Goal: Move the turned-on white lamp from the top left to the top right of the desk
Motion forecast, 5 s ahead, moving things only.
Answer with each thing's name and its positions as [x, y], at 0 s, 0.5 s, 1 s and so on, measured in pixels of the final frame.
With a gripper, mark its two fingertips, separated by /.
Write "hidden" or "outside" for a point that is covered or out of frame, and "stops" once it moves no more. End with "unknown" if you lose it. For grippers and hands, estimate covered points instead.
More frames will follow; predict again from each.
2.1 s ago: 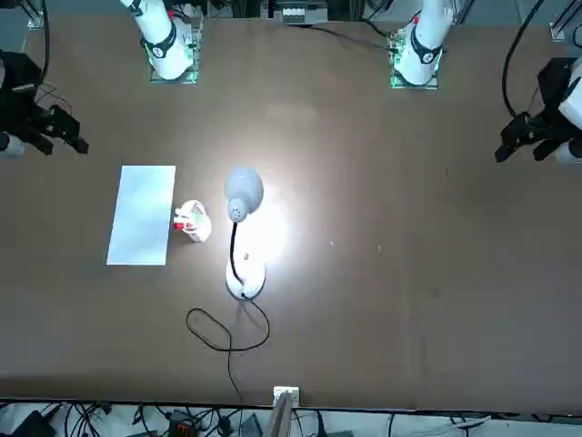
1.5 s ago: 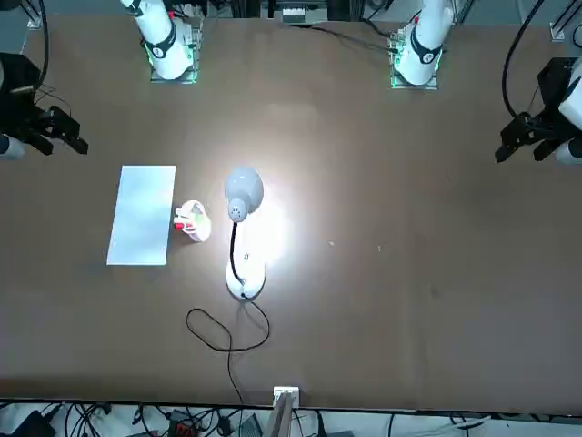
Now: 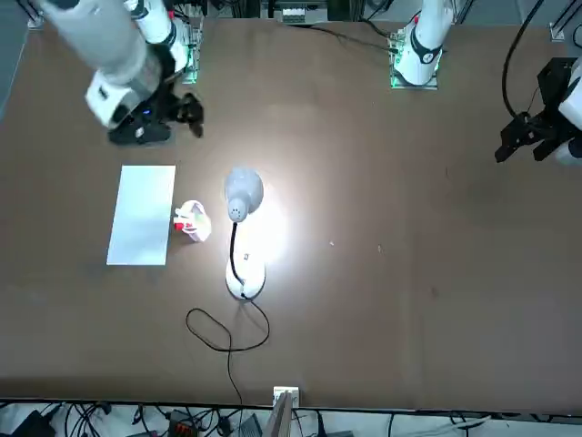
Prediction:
white gooseneck desk lamp: [245, 233] [245, 233] [245, 233] [245, 233] [245, 233] [245, 234] [231, 239] [178, 254] [125, 269] [67, 261] [23, 254]
left gripper: [199, 137]/[165, 139] [223, 162]/[191, 160] [247, 188]/[216, 180] [251, 204]/[220, 198] [253, 216]/[223, 211] [252, 220]/[225, 216] [233, 229]/[208, 222] [163, 258]/[142, 238] [93, 287]/[76, 254] [40, 270]/[33, 237] [0, 257]/[0, 224]

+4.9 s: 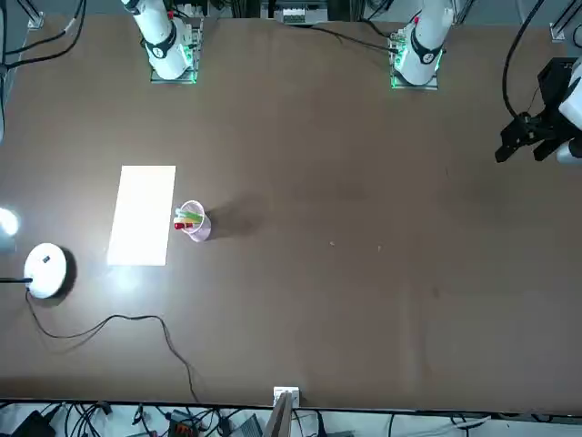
white gooseneck desk lamp: [23, 254] [30, 251] [38, 250] [41, 255] [47, 256] [50, 253] [52, 251] [55, 248] [60, 245] stops
left gripper: [0, 258]/[0, 225] [0, 257]/[0, 224] [0, 261]/[0, 228] [2, 268]/[0, 234] [5, 273]/[0, 239] [9, 269]/[1, 235] [13, 265]/[3, 231] [17, 263]/[7, 223] [17, 264]/[14, 205] [7, 263]/[8, 198] outside

